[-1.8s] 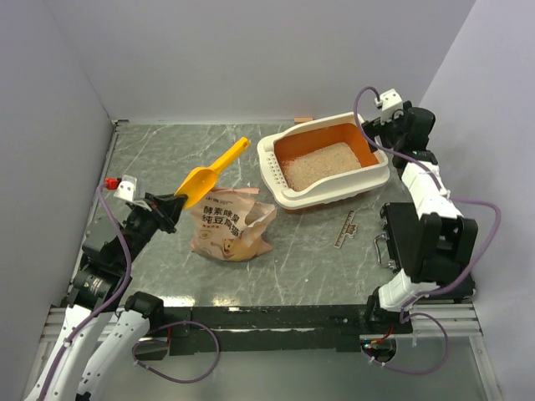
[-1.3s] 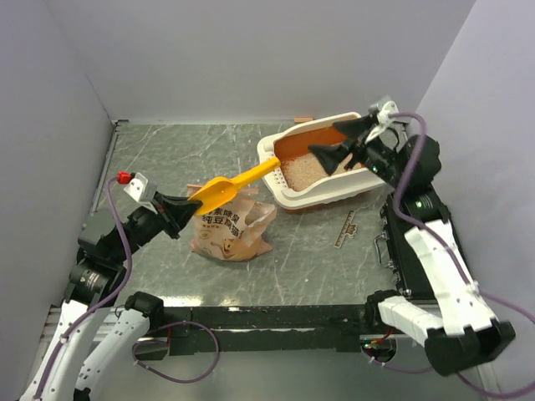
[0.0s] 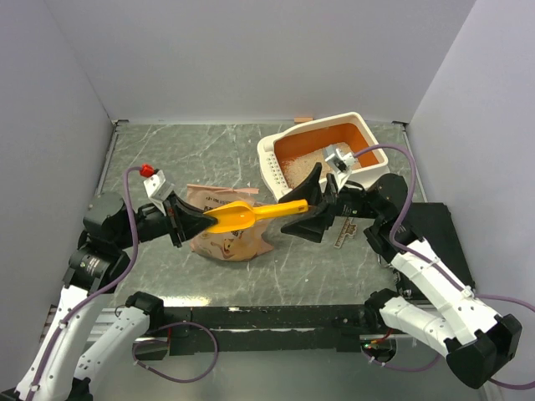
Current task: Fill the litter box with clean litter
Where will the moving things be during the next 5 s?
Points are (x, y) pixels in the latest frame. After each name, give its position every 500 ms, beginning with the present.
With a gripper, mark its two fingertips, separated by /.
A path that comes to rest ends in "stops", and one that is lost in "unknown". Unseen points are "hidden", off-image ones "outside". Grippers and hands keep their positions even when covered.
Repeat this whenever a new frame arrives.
yellow plastic scoop: (247, 215) (247, 215) (247, 216) (265, 203) (288, 216) (298, 225) (302, 225) (305, 218) (285, 220) (271, 223) (263, 229)
tan printed litter bag: (232, 226) (232, 226) (232, 226) (232, 226) (232, 226) (232, 226) (232, 227) (232, 231) (232, 238) stops
robot's left gripper: (217, 218)/(217, 219) (218, 219)/(218, 219) (218, 219)/(218, 220) (192, 176)/(210, 189) (214, 176)/(229, 193) (209, 179)/(225, 201) (217, 195)/(227, 210) (222, 212)/(222, 212) (218, 223)/(218, 223) (215, 231)/(215, 232) (222, 237)/(222, 237)
robot's right gripper: (281, 226)/(279, 201) (277, 219)/(276, 207) (276, 218)/(276, 211) (292, 205)/(295, 199) (314, 217)/(319, 212) (317, 228)/(322, 224) (318, 232)/(323, 227) (323, 219)/(328, 214) (304, 216)/(309, 213) (285, 216)/(291, 213) (268, 228)/(274, 226)

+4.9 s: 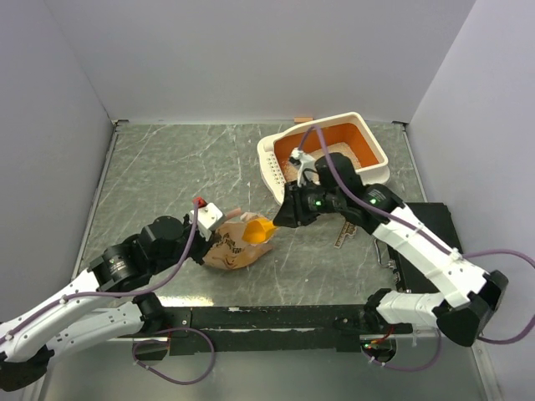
yellow plastic scoop: (265, 227) (258, 232) (249, 240) (242, 246) (246, 247) (255, 244) (267, 242) (272, 242) (273, 240) (274, 237) (278, 227)
tan printed litter bag: (233, 241) (235, 243) (234, 247) (228, 252) (230, 252) (232, 250) (233, 247) (233, 247) (232, 247) stops
robot's left gripper: (220, 236)/(220, 236) (225, 240)/(225, 241) (225, 241)/(225, 241) (227, 243)/(227, 243) (229, 242)/(230, 243) (229, 240)/(229, 240) (224, 236)/(224, 237) (222, 237)/(222, 238) (222, 236)/(222, 237) (218, 233)/(219, 233) (211, 226)/(211, 227)
robot's right gripper: (274, 222)/(280, 220) (265, 226)/(271, 224) (254, 241)/(259, 239) (248, 246)/(252, 246) (260, 248)/(262, 248) (272, 248)/(274, 248) (283, 251)/(284, 252) (288, 250)/(288, 253) (292, 251)/(291, 253) (296, 252)/(296, 254) (299, 243)/(299, 246)

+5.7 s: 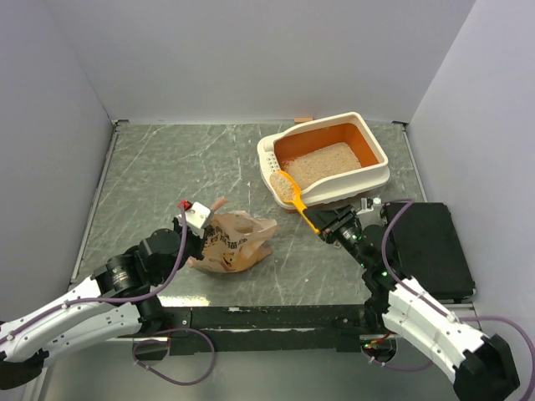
yellow plastic scoop: (292, 196) (302, 162) (315, 156) (318, 150) (317, 153) (298, 186) (276, 227) (265, 234) (256, 238) (246, 243) (237, 249)
tan printed litter bag: (231, 242) (230, 242) (230, 242) (230, 242) (230, 242) (230, 243) (230, 245) (231, 246) (233, 247) (231, 249) (224, 254)
robot's left gripper: (210, 226)/(210, 226) (207, 228)/(207, 228) (205, 229)/(205, 230) (205, 229)/(205, 230) (206, 229)/(206, 229) (209, 231)/(209, 231) (216, 233)/(216, 234) (223, 239)/(223, 239) (227, 239)/(227, 239) (227, 240)/(227, 240) (224, 245)/(225, 246)
robot's right gripper: (304, 210)/(305, 213) (308, 175)/(310, 179) (319, 168)/(324, 172) (320, 154)/(327, 154) (321, 167)/(328, 164) (315, 192)/(321, 188) (299, 231)/(303, 227) (282, 230)/(286, 227) (263, 236)/(268, 233) (247, 245)/(252, 244) (232, 255)/(235, 257)

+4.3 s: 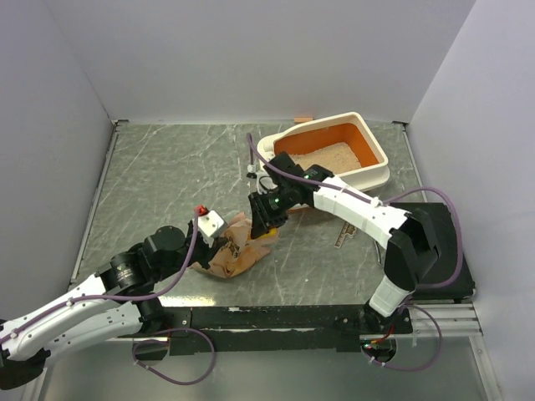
yellow plastic scoop: (249, 241) (240, 247) (230, 253) (232, 255) (240, 255) (250, 253) (261, 251) (263, 246) (266, 236) (282, 207) (304, 182)
tan printed litter bag: (233, 248) (226, 252) (220, 256) (220, 257) (224, 256) (226, 253) stops
robot's left gripper: (227, 239)/(228, 240) (225, 243)/(225, 243) (224, 247)/(225, 247) (225, 245)/(226, 245) (226, 243)/(226, 244) (221, 239)/(222, 240) (220, 238)/(220, 238) (218, 236)/(218, 236) (208, 232)/(208, 232) stops
robot's right gripper: (252, 238)/(258, 236) (236, 253)/(240, 254) (230, 256)/(232, 259) (237, 258)/(238, 261) (250, 260)/(251, 262) (262, 262)/(263, 263) (274, 263)/(274, 264) (280, 262)/(280, 263) (284, 257)/(284, 258) (291, 226)/(292, 229) (304, 197)/(305, 202)

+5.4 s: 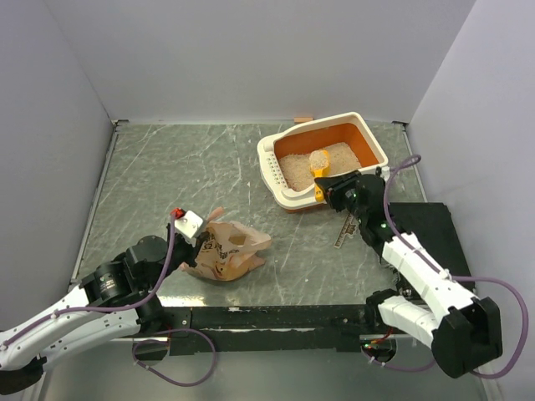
yellow plastic scoop: (319, 170) (328, 159) (336, 158) (323, 157) (297, 186) (278, 229) (271, 246) (264, 249) (261, 240) (260, 235) (256, 240)
tan printed litter bag: (225, 250) (225, 250) (225, 250) (225, 250) (226, 250) (229, 252) (231, 254) stops
robot's left gripper: (207, 231)/(208, 232) (205, 232)/(205, 232) (203, 233)/(204, 233) (204, 233)/(204, 233) (206, 234)/(206, 234) (211, 237)/(212, 238) (221, 244)/(221, 244) (223, 246)/(224, 246) stops
robot's right gripper: (317, 179)/(319, 185) (328, 166)/(332, 171) (333, 172)/(340, 174) (328, 165)/(335, 163) (312, 198)/(318, 195) (298, 241)/(302, 237) (290, 255)/(293, 251) (275, 256)/(280, 253) (266, 237)/(272, 235) (267, 232)/(273, 231) (259, 231)/(265, 230)

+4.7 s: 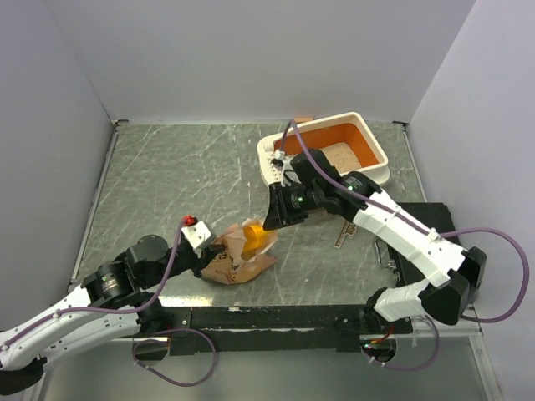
yellow plastic scoop: (259, 235) (254, 244) (238, 254) (237, 257) (241, 258) (253, 257) (267, 255) (273, 252) (276, 251) (274, 247) (278, 238)
tan printed litter bag: (234, 255) (234, 256) (223, 262) (224, 264) (225, 264) (227, 263) (229, 262) (229, 261) stops
robot's right gripper: (265, 227)/(271, 226) (252, 240)/(258, 239) (235, 254)/(239, 254) (237, 258)/(241, 259) (253, 253)/(256, 255) (265, 255)/(266, 257) (281, 256)/(282, 257) (291, 256)/(291, 258) (295, 255)/(295, 258) (295, 251)/(295, 255) (303, 247)/(302, 249)

